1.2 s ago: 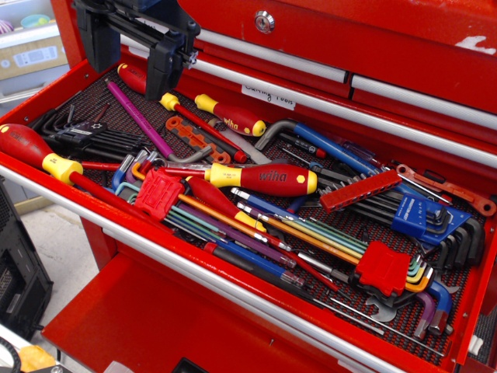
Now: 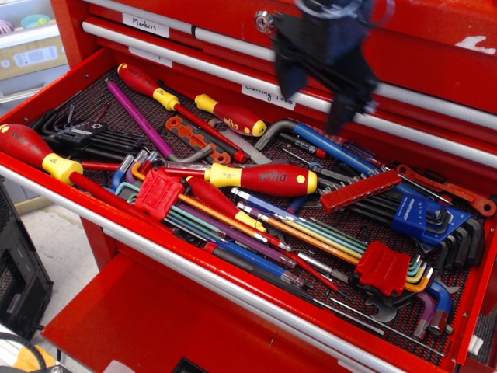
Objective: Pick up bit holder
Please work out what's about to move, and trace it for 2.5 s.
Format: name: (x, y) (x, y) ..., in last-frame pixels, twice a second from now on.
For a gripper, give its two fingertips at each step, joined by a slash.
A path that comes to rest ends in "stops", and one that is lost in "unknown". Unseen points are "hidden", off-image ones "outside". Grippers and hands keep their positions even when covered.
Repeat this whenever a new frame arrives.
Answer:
red bit holder: (360, 190) (360, 190) (360, 190) (352, 181) (338, 166) (326, 154)
black robot gripper: (287, 97)/(334, 133) (309, 131)/(350, 166) (330, 166)/(366, 198) (334, 171)/(364, 200) (326, 156)/(352, 182) (320, 145)/(342, 167)

